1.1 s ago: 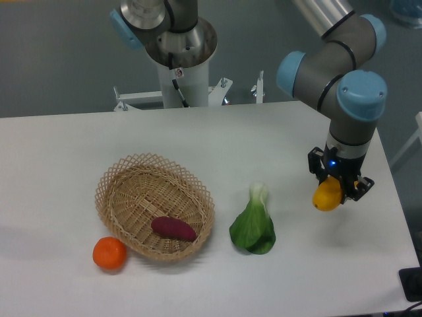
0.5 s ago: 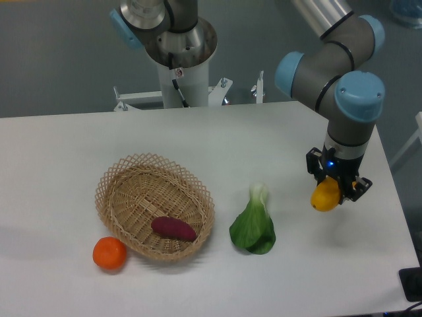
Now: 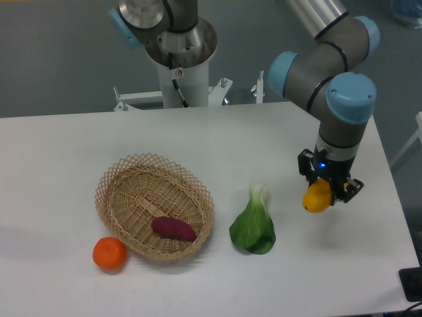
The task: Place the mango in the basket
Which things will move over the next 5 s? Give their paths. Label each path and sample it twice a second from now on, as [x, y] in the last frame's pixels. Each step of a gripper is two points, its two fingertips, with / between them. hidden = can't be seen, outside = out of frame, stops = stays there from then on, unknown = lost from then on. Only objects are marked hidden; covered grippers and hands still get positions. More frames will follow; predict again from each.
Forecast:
yellow mango: [326, 193] [304, 194] [267, 196] [214, 197] [168, 199] [149, 201] [141, 204] [140, 200] stops
gripper: [331, 200]/[316, 190] [312, 199]/[298, 189] [278, 208]/[265, 197] [220, 202]/[209, 190] [166, 209]/[156, 197] [145, 209]/[136, 196] [147, 212]/[128, 187] [147, 215]/[126, 188] [190, 227]/[164, 203] [252, 222]/[222, 199] [306, 206]/[275, 182]

